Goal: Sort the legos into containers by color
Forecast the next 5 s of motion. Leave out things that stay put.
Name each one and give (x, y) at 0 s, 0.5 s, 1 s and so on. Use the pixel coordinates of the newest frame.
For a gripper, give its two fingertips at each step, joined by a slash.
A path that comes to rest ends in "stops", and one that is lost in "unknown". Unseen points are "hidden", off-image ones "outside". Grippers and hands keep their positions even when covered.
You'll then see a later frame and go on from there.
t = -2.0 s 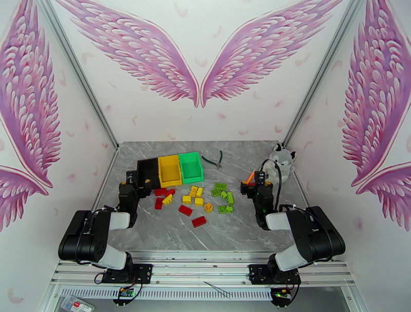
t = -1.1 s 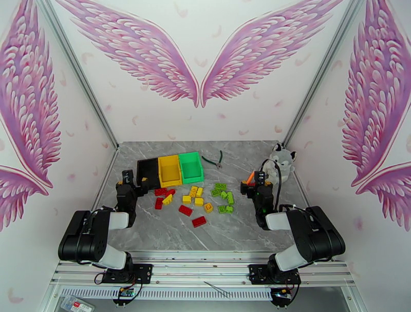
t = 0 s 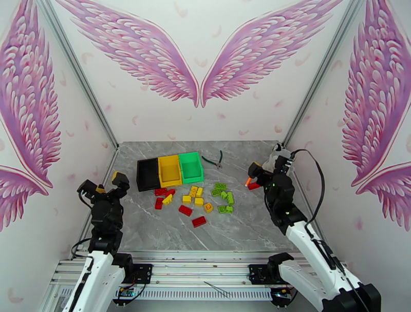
yellow lego with printed mark: (208, 207) (208, 207) (208, 207) hidden hidden hidden hidden (187, 174) stops
left gripper: (99, 186)/(116, 173) (127, 196)/(141, 186) (151, 187)/(166, 182) (148, 191)/(164, 187) (148, 192)/(165, 188) (149, 193)/(166, 189) (151, 193)/(167, 189) (151, 194)/(168, 190) (154, 194)/(168, 191) stops
right gripper: (255, 163)/(273, 171) (232, 184)/(248, 191) (200, 200)/(215, 197) (203, 207)/(214, 204) (201, 197)/(210, 195) (196, 183)/(205, 181) (192, 170)/(199, 168) (188, 170)/(201, 167) (192, 186)/(205, 183) (194, 201)/(205, 198) (194, 203)/(203, 200)

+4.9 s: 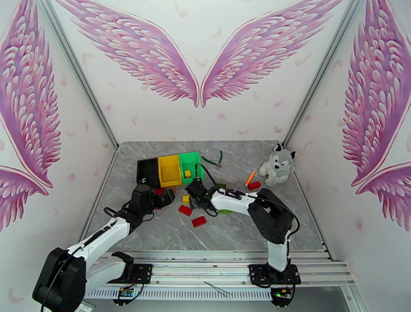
left gripper: (155, 195)/(170, 192) (155, 195)/(170, 191) (159, 194)/(175, 193) (161, 193)/(177, 194) (158, 193)/(175, 194) (160, 195)/(176, 195) (160, 196)/(176, 196) (164, 202)/(182, 203) (161, 200)/(179, 199) (164, 190)/(179, 189) (173, 194)/(187, 195)
right gripper: (193, 204)/(203, 200) (195, 203)/(202, 200) (191, 179)/(199, 177) (190, 170)/(199, 168) (197, 178)/(206, 177) (195, 189)/(204, 188) (195, 193)/(203, 191) (196, 195)/(203, 193) (195, 195)/(204, 194) (194, 186)/(205, 186) (196, 190)/(206, 190)

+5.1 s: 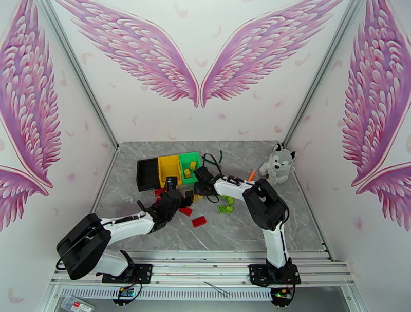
narrow yellow lego: (200, 194) (204, 195) hidden (194, 170) hidden hidden (193, 171) (193, 171) (194, 171) (194, 172) hidden
left gripper: (175, 195)/(189, 196) (172, 197)/(186, 196) (169, 195)/(184, 193) (162, 195)/(178, 194) (157, 198)/(173, 196) (147, 199)/(163, 196) (146, 200)/(162, 196) (150, 199)/(166, 196) (155, 198)/(170, 196) (160, 196)/(175, 196) (167, 196)/(181, 197)
right gripper: (196, 191)/(206, 191) (200, 193)/(207, 193) (193, 172)/(200, 172) (190, 162)/(204, 162) (191, 176)/(204, 174) (180, 194)/(193, 189) (179, 201)/(189, 196) (182, 197)/(191, 193) (185, 186)/(195, 183) (188, 174)/(200, 173) (196, 174)/(209, 173)

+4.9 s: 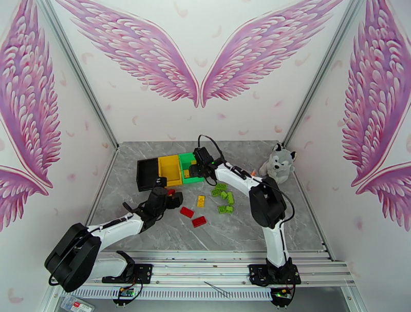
long yellow lego: (201, 202) (201, 202) hidden hidden hidden hidden (188, 165) stops
left gripper: (164, 196)/(179, 196) (179, 198)/(191, 202) (197, 201)/(207, 205) (196, 197)/(204, 201) (191, 190)/(197, 193) (188, 169)/(195, 171) (181, 172)/(191, 175) (170, 187)/(181, 190) (165, 198)/(176, 200) (165, 200)/(176, 202) (170, 200)/(177, 204)
right gripper: (192, 171)/(206, 171) (211, 185)/(225, 184) (222, 195)/(237, 195) (222, 197)/(237, 197) (220, 198)/(235, 197) (214, 194)/(228, 193) (210, 195)/(224, 194) (205, 197)/(219, 194) stops

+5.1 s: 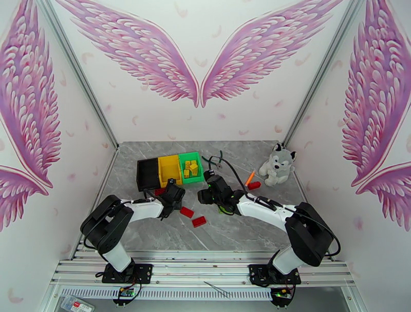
left gripper: (171, 200)/(178, 205) (173, 200)/(179, 204) (184, 174)/(189, 177) (182, 160)/(191, 162) (180, 160)/(195, 162) (168, 179)/(183, 180) (154, 191)/(168, 190) (139, 191)/(154, 188) (137, 192)/(153, 188) (139, 188)/(155, 184) (143, 182)/(159, 178)
right gripper: (202, 198)/(216, 195) (204, 198)/(219, 195) (207, 195)/(222, 193) (214, 194)/(229, 193) (213, 196)/(227, 195) (203, 200)/(217, 197) (192, 207)/(206, 201) (183, 214)/(193, 206) (184, 215)/(191, 208) (179, 198)/(184, 193) (169, 170)/(175, 167)

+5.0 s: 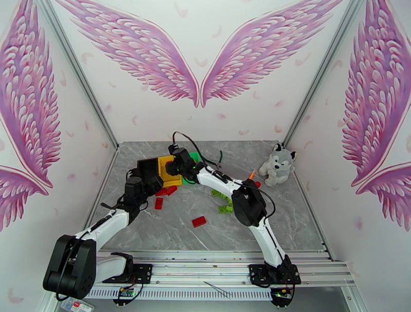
red lego: (159, 204) (159, 204) hidden hidden hidden hidden hidden (172, 177) stops
left gripper: (143, 182)/(159, 178) (143, 193)/(158, 190) (152, 202)/(165, 200) (155, 204)/(164, 203) (156, 197)/(164, 196) (157, 188)/(164, 188) (161, 176)/(168, 175) (159, 170)/(173, 169) (162, 187)/(177, 188) (181, 206)/(192, 212) (194, 216)/(201, 224)
right gripper: (169, 170)/(175, 167) (166, 165)/(179, 160) (174, 178)/(187, 172) (187, 196)/(200, 190) (189, 197)/(202, 192) (189, 198)/(203, 193) (190, 200)/(204, 195) (193, 200)/(207, 195) (195, 201)/(209, 196) (208, 204)/(223, 201) (215, 207)/(231, 205)

